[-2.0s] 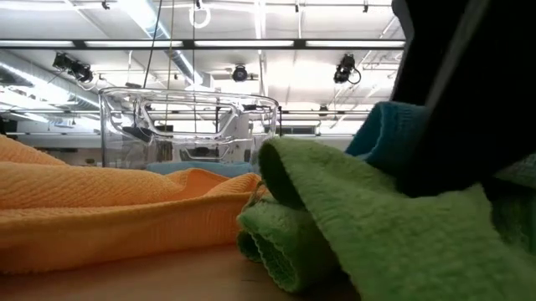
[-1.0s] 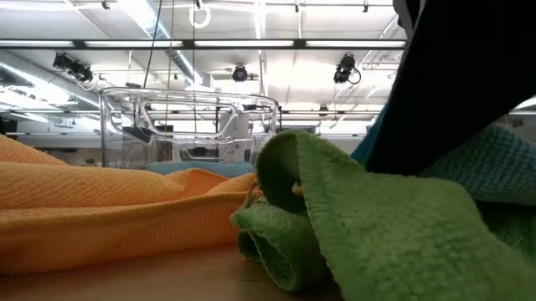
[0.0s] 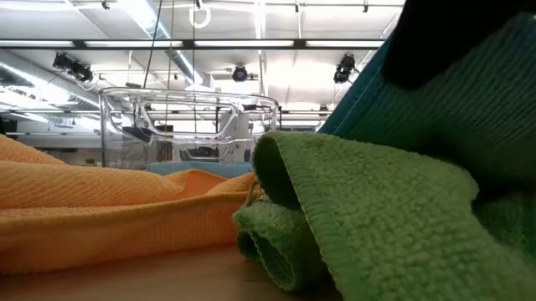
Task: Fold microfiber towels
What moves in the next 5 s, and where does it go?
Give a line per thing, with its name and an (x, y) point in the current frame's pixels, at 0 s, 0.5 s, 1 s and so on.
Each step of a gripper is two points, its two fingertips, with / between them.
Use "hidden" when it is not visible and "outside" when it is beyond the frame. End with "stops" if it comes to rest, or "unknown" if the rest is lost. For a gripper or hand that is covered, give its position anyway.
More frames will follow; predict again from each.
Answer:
large blue microfiber towel: (448, 121) (431, 92) (406, 67) (402, 63) (401, 63) (402, 62) (402, 59) (422, 59) (415, 59) (399, 59) (389, 59)
orange microfiber towel: (113, 209) (113, 209) (116, 207) (116, 207) (116, 207) (116, 206) (117, 205) (124, 127) (133, 141) (141, 181) (147, 205)
robot's left gripper: outside outside outside (195, 4)/outside (276, 81)/(245, 89) (279, 152)/(267, 174) (265, 160)/(262, 162) outside outside outside (219, 22)/outside
robot's right gripper: (402, 84)/(403, 90) outside/(409, 2) outside outside outside outside outside outside outside outside outside

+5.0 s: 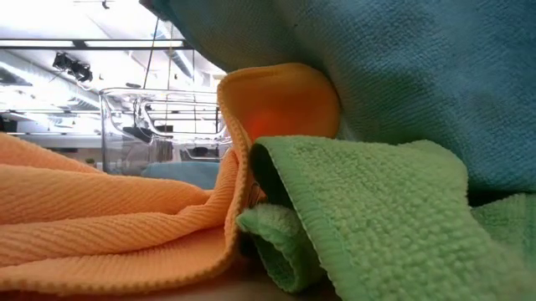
large blue microfiber towel: (389, 59) (390, 59) (395, 56) (404, 51) (416, 52) (417, 54) (406, 52) (385, 46) (375, 44) (382, 49) (389, 54)
orange microfiber towel: (147, 205) (147, 205) (146, 204) (144, 203) (149, 206) (151, 207) (151, 207) (151, 207) (149, 208) (143, 210) (138, 213)
robot's left gripper: (219, 22)/outside (235, 25)/outside (206, 29)/(194, 21) outside outside outside outside outside outside outside outside

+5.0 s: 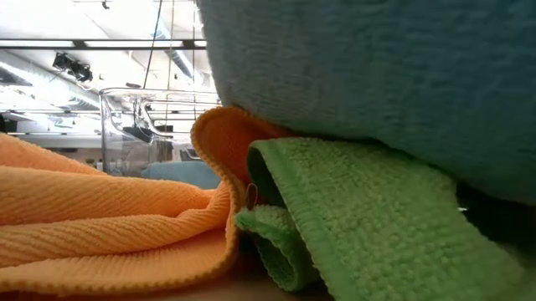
large blue microfiber towel: (389, 54) (389, 75) (385, 96) (368, 127) (360, 135) (354, 137) (337, 133) (329, 130) (318, 125) (301, 134) (286, 155)
orange microfiber towel: (138, 213) (136, 216) (136, 217) (131, 223) (129, 225) (128, 225) (127, 227) (127, 227) (127, 226) hidden hidden
green microfiber towel: (379, 223) (379, 226) (379, 226) (379, 241) (379, 246) (379, 249) (379, 255) (379, 258) (379, 257) hidden hidden
robot's left gripper: outside outside outside (275, 21)/(274, 12) (273, 58)/(272, 51) (222, 62)/(219, 55) (164, 18)/(162, 13) outside outside outside outside
robot's right gripper: outside outside outside outside/(534, 7) outside outside (474, 52)/(477, 122) (412, 60)/(415, 121) outside outside outside/(400, 6)

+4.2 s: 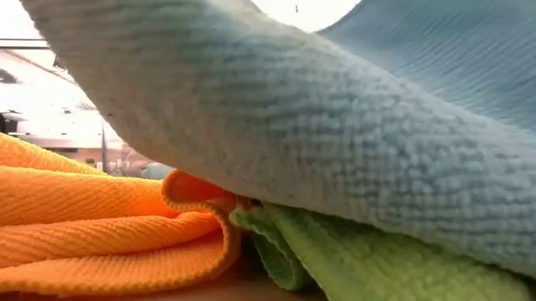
large blue microfiber towel: (310, 121) (295, 142) (280, 163) (268, 182) (271, 194) (272, 196) (274, 196) (277, 182) (288, 125) (324, 125) (360, 125)
orange microfiber towel: (127, 226) hidden hidden hidden hidden hidden hidden hidden (126, 241) (130, 234) (134, 227)
green microfiber towel: (379, 256) hidden hidden hidden hidden hidden hidden hidden (389, 257) (386, 247) (383, 238)
robot's left gripper: outside outside outside outside outside outside outside outside (20, 119)/(6, 117) (184, 106)/(180, 104) (232, 96)/(231, 95)
robot's right gripper: outside outside (367, 39)/(367, 88) (288, 140)/(302, 153) (275, 46)/(286, 81) (334, 6)/(333, 80) (322, 82)/(320, 149) (311, 80)/(310, 86) (409, 13)/(409, 17) (440, 49)/(441, 52) (458, 64)/(458, 65)

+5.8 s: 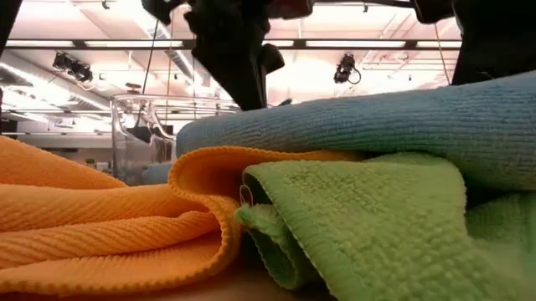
large blue microfiber towel: (377, 134) (373, 142) (373, 143) (373, 143) (373, 143) (373, 143) (373, 143) (373, 143) (373, 143) (373, 143) (374, 147)
robot's left gripper: (262, 123)/(260, 122) (251, 137)/(247, 135) (229, 108)/(215, 98) outside outside outside outside outside (460, 73)/outside outside (475, 115)/outside
robot's right gripper: (452, 116)/(453, 117) (499, 141)/(504, 150) outside outside outside outside outside outside outside outside outside/(532, 29)

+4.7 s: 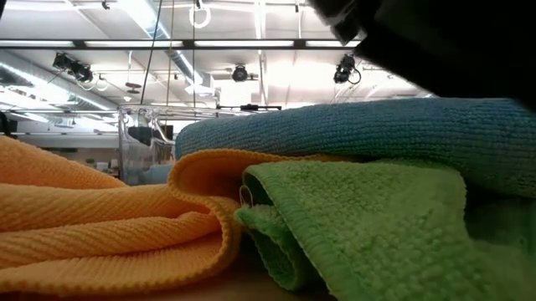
large blue microfiber towel: (373, 143) (375, 150) (385, 140) (404, 105) (418, 84) (430, 74) (441, 61) (446, 52) (486, 53) hidden hidden
green microfiber towel: (381, 230) (376, 219) (378, 216) (387, 220) (387, 220) (387, 220) (388, 220) (389, 220) (395, 216) stops
robot's left gripper: (511, 106)/outside (448, 131)/(495, 185) (435, 143)/(464, 185) (498, 43)/(524, 37) outside outside outside outside outside outside outside
robot's right gripper: outside/(532, 28) outside/(532, 28) outside/(532, 28) outside outside outside outside/(509, 8) outside outside outside outside

